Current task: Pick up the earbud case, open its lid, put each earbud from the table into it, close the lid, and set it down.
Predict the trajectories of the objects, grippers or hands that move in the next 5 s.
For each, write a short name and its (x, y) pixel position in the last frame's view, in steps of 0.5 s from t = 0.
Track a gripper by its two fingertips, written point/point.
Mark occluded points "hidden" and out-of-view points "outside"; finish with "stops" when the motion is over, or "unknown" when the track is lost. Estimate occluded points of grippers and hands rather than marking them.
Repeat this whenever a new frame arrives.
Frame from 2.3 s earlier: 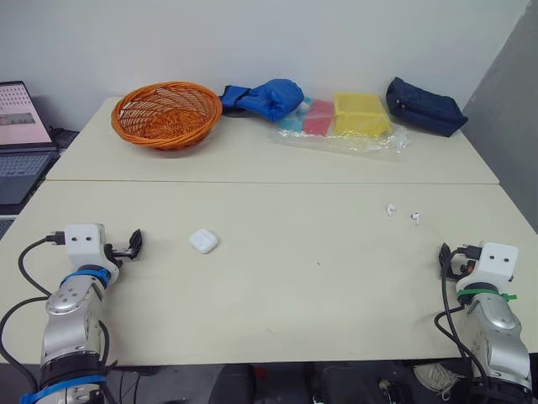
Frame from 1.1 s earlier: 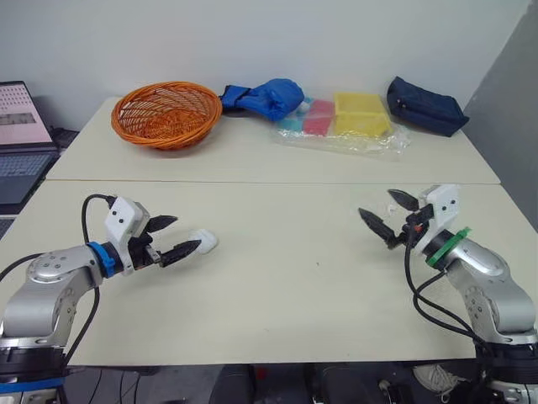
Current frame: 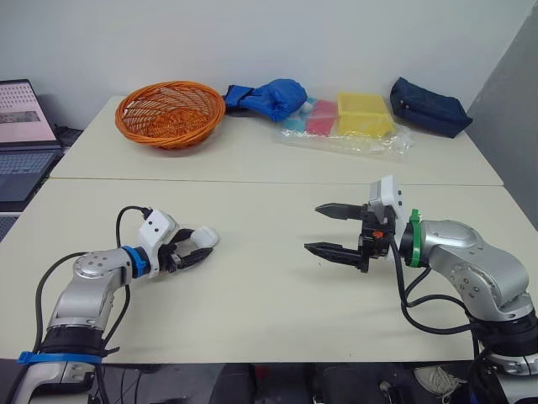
white earbud case: (204, 237) (224, 207) (260, 193) (283, 186) (288, 185) (294, 191) (287, 202) (280, 204) stops
left gripper: (214, 248)/(195, 231) (230, 221)/(215, 198) (260, 209)/(256, 179) (279, 202)/(281, 169) (279, 205)/(280, 167) (274, 204)/(278, 159) (271, 210)/(281, 178) (273, 211)/(281, 189) (274, 207)/(278, 190) (276, 206)/(282, 191) (277, 206)/(282, 191)
right gripper: (304, 246)/(315, 209) (306, 242)/(318, 209) (283, 217)/(296, 195) (269, 200)/(283, 187) (274, 194)/(288, 186) (283, 199)/(296, 189) (279, 209)/(292, 195) (272, 212)/(285, 198) stops

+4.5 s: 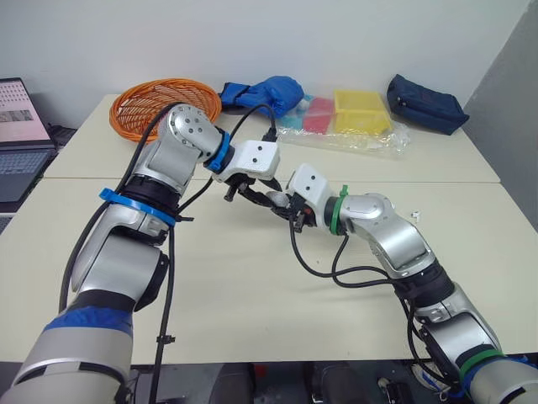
white earbud case: (279, 200) (279, 200) (279, 200) (280, 200) (280, 200) (282, 200) (284, 200) (287, 200) (275, 196) (252, 188) (250, 183)
left gripper: (276, 206)/(282, 191) (277, 206)/(282, 191) (277, 206)/(282, 192) (279, 206)/(279, 194) (281, 206)/(276, 195) (284, 206)/(275, 197) (287, 207)/(277, 198) (290, 209)/(279, 199) (279, 206)/(268, 197) (258, 195)/(245, 190) (256, 191)/(242, 185)
right gripper: (271, 209)/(284, 194) (271, 209)/(284, 194) (272, 209)/(284, 194) (280, 210)/(291, 184) (288, 211)/(298, 174) (293, 209)/(302, 166) (293, 203)/(303, 161) (293, 196)/(304, 156) (324, 199)/(341, 172) (370, 207)/(398, 202) (381, 214)/(409, 214)

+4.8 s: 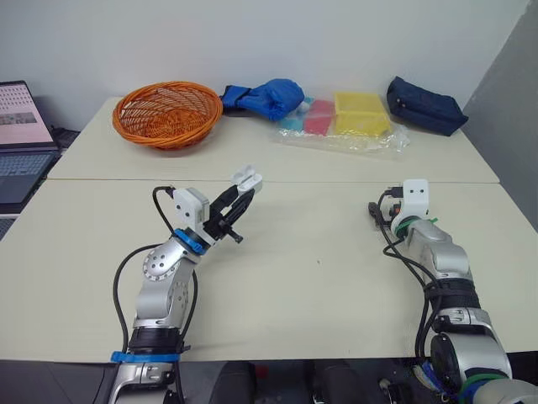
white earbud case: (248, 181) (252, 185) (256, 190) (261, 194) (261, 196) (261, 197) (262, 197) (262, 197) (269, 190) (275, 185) (277, 183)
white earbud: hidden hidden hidden (457, 277) (466, 283) (471, 284) (471, 284) (470, 286) (350, 202) (282, 159) (271, 173)
left gripper: (254, 189)/(240, 183) (258, 194)/(245, 188) (262, 198)/(249, 192) (266, 202)/(254, 196) (267, 204)/(255, 199) (267, 205)/(255, 199) (268, 205)/(255, 199) (268, 205)/(255, 199) (275, 198)/(262, 193) (280, 194)/(268, 188) (282, 194)/(271, 186)
right gripper: (371, 204)/(402, 205) (398, 230)/(419, 228) (425, 256)/(435, 251) (451, 283)/(452, 274) (461, 289)/(462, 276) (463, 291)/(466, 275) (464, 292)/(468, 278) (465, 291)/(468, 282) (344, 206)/(349, 198) (276, 163)/(282, 155) (264, 177)/(272, 169)

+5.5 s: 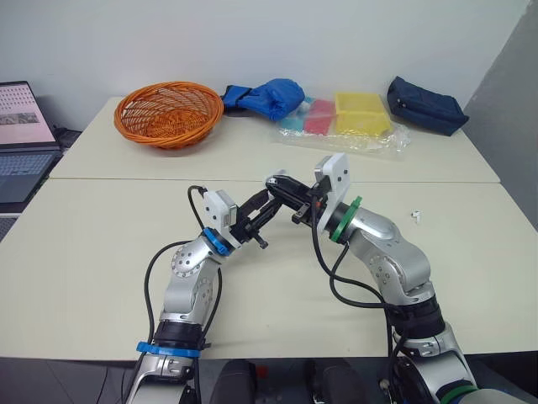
white earbud: (272, 181) (272, 183) (273, 185) (275, 183) (275, 181) (274, 183) (274, 183) (274, 184) (277, 186) (278, 190) (277, 192)
white earbud: (416, 216) (416, 216) (416, 216) hidden hidden hidden hidden hidden (394, 245) (436, 280) (462, 285)
right gripper: (266, 184)/(272, 177) (266, 187)/(274, 178) (272, 182)/(285, 169) (358, 184)/(376, 175) (404, 208)/(427, 207) (407, 211)/(427, 210) (413, 212)/(428, 211) (412, 218)/(421, 216) (382, 250)/(385, 242) (425, 286)/(425, 277) (452, 292)/(452, 281)

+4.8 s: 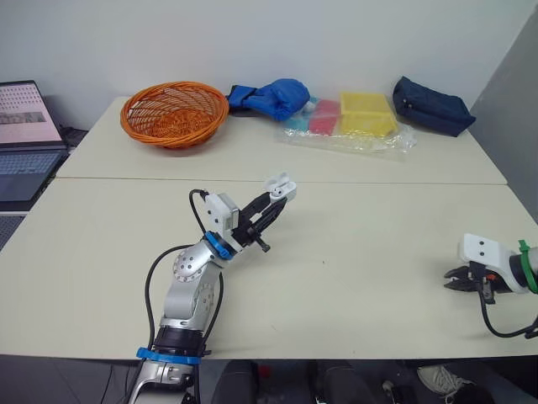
white earbud case: (282, 189) (282, 189) (282, 193) (283, 196) (283, 197) (282, 197) (285, 193) (291, 188) (295, 185) stops
white earbud: (277, 192) (277, 192) (277, 196) (278, 198) (278, 199) (277, 200) (281, 196) (286, 191) (291, 188) stops
white earbud: (455, 279) (473, 294) (481, 302) (482, 304) (481, 302) (477, 299) (389, 218) (316, 159) (302, 167) (301, 183) (303, 184)
left gripper: (287, 198)/(274, 191) (287, 199)/(274, 192) (287, 202)/(274, 196) (288, 204)/(275, 198) (288, 206)/(274, 200) (288, 206)/(274, 200) (290, 202)/(277, 196) (295, 197)/(282, 190) (300, 193)/(286, 186) stops
right gripper: (444, 285)/(444, 276) (465, 301)/(465, 290) (482, 316)/(481, 295) (483, 315)/(484, 290) (475, 312)/(477, 289) (472, 305)/(473, 293) (383, 222)/(388, 213) (308, 163)/(316, 154) (295, 169)/(305, 160) (294, 182)/(308, 170) (303, 161)/(317, 151)

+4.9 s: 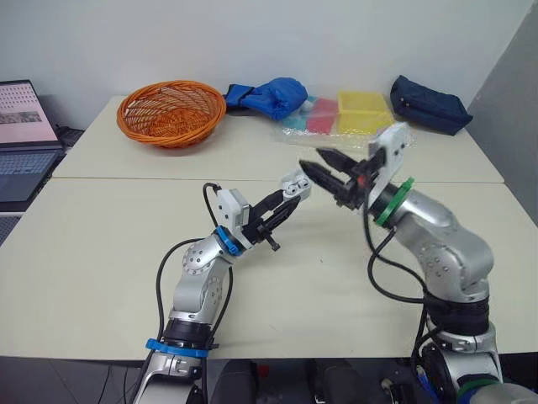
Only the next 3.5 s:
white earbud case: (296, 186) (302, 190) (303, 194) (305, 199) (303, 201) (298, 183) (288, 239) (278, 241)
left gripper: (300, 196)/(286, 189) (305, 200)/(292, 192) (307, 202)/(294, 193) (308, 204)/(297, 194) (307, 206)/(295, 197) (299, 185)/(291, 180) (292, 237)/(287, 239) (282, 237)/(276, 240)
right gripper: (299, 161)/(316, 149) (316, 163)/(320, 160) (309, 170)/(314, 166) (303, 176)/(307, 173) (302, 185)/(306, 182) (324, 217)/(343, 176) (324, 263)/(335, 222) (324, 256)/(336, 216)

